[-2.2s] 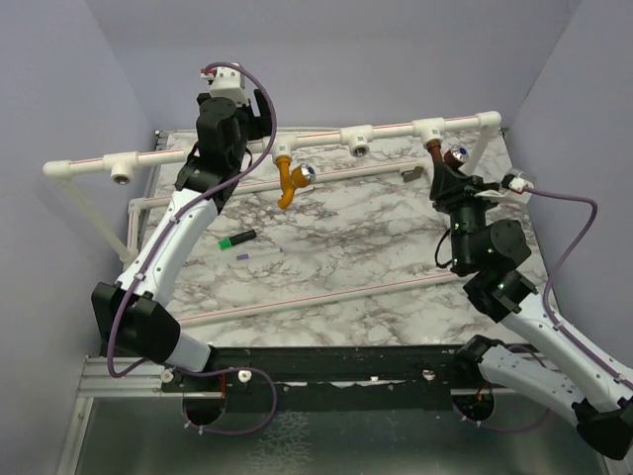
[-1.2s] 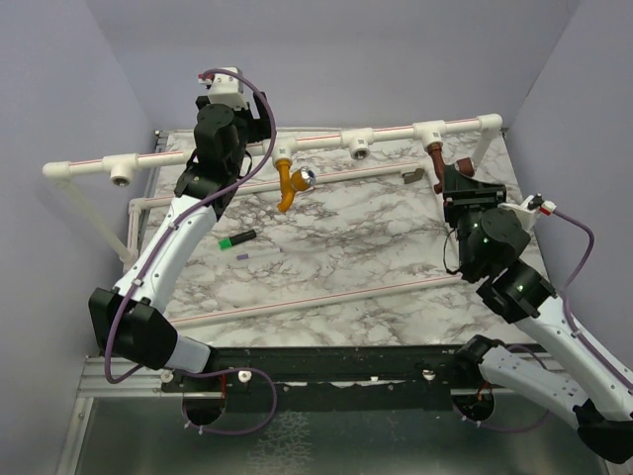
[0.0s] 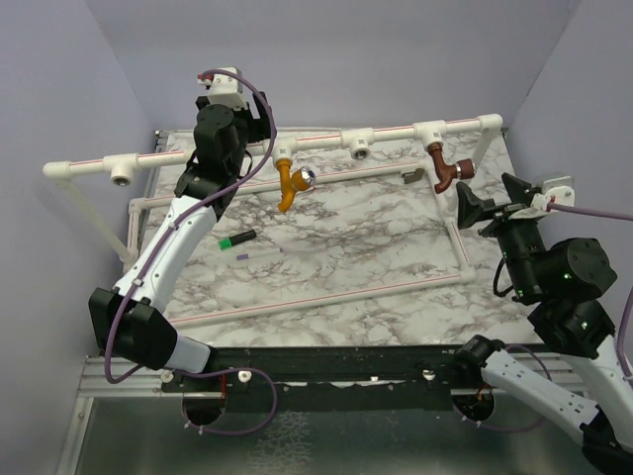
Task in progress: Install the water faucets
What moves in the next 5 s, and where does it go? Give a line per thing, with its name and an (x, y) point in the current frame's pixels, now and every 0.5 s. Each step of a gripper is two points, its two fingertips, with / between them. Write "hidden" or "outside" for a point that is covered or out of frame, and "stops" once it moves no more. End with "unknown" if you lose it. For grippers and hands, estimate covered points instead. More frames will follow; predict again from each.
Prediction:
brown faucet with chrome knob: (448, 168) (448, 168) (448, 168) (448, 169) (447, 171) (442, 174) (437, 175) stops
robot's right gripper: (459, 181)/(500, 172) (457, 200)/(485, 170) (443, 192)/(453, 163) (444, 172)/(450, 157) (442, 169)/(448, 163) (432, 170)/(443, 166) (430, 168)/(439, 170) (431, 168)/(435, 173) (433, 168)/(432, 174) (439, 169)/(436, 184) (447, 179)/(451, 197)

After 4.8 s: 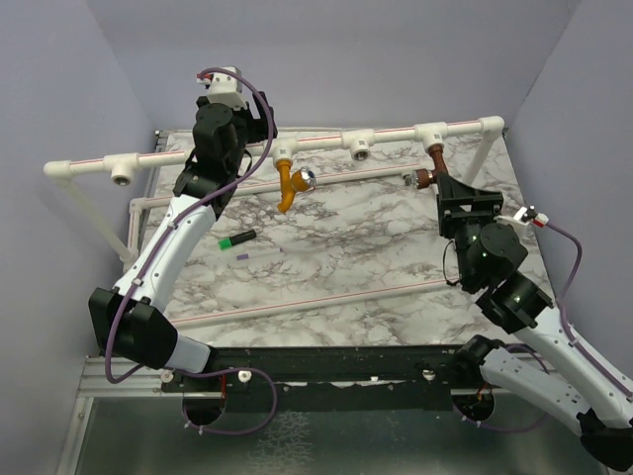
brown faucet with chrome knob: (432, 172) (432, 172) (432, 172) (432, 172) (432, 172) (433, 170) (436, 167) (441, 165) (446, 166) (448, 169) (448, 171)
robot's right gripper: (443, 174)/(442, 193) (462, 179)/(476, 194) (465, 181)/(506, 173) (438, 210)/(459, 180) (433, 183)/(444, 159) (438, 168)/(439, 164) (432, 167)/(441, 163) (433, 166)/(443, 164) (437, 165)/(443, 169) (440, 166)/(440, 173) (441, 168)/(439, 180)

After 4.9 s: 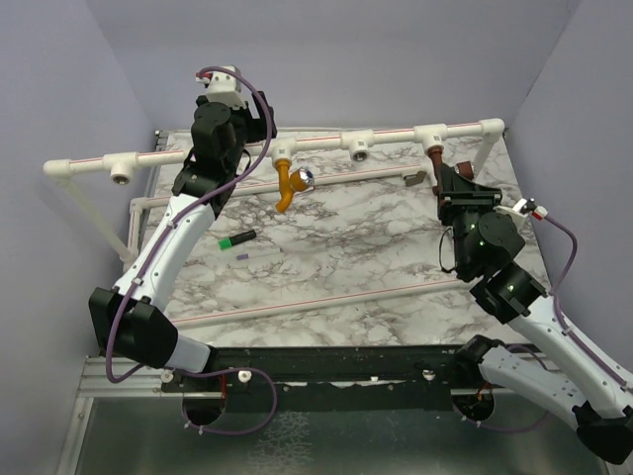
robot's right gripper: (441, 167)/(440, 174) (449, 173)/(447, 194) (460, 180)/(476, 195) (447, 189)/(485, 177) (447, 197)/(472, 168) (441, 186)/(452, 160) (446, 166)/(452, 155) (442, 167)/(449, 161) (436, 168)/(446, 164) (435, 163)/(449, 165) (437, 162)/(451, 165)

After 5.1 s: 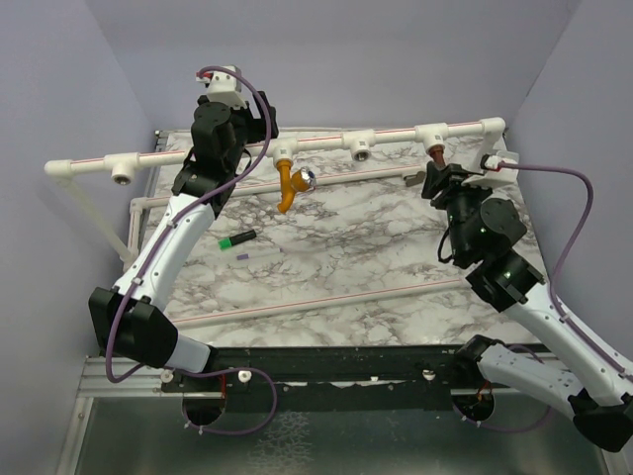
robot's left gripper: (243, 112)/(275, 111) (243, 112)/(276, 111) (243, 112)/(276, 111) (243, 112)/(276, 110) (243, 112)/(276, 110) (244, 112)/(276, 111) (244, 111)/(277, 110) (252, 108)/(289, 108) (272, 98)/(307, 102) (259, 105)/(295, 121) (277, 147)/(309, 166)
robot's right gripper: (432, 162)/(453, 165) (430, 157)/(470, 151) (420, 176)/(455, 165) (440, 170)/(451, 168) (437, 170)/(452, 169) (435, 170)/(453, 169) (423, 169)/(470, 163) (462, 187)/(512, 182) (444, 227)/(487, 223) (422, 236)/(459, 230) (439, 231)/(476, 234)

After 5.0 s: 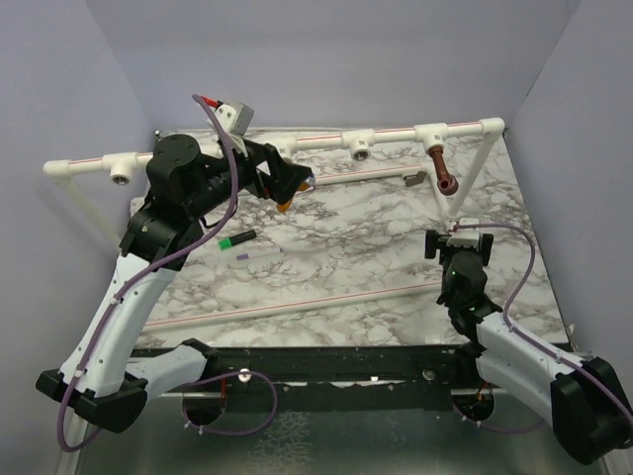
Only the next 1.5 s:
robot's left gripper: (276, 147)/(309, 165) (280, 157)/(313, 180) (264, 164)/(300, 185) (213, 175)/(252, 201)
robot's right gripper: (438, 232)/(474, 235) (435, 229)/(470, 231) (427, 222)/(461, 221) (427, 221)/(460, 221)

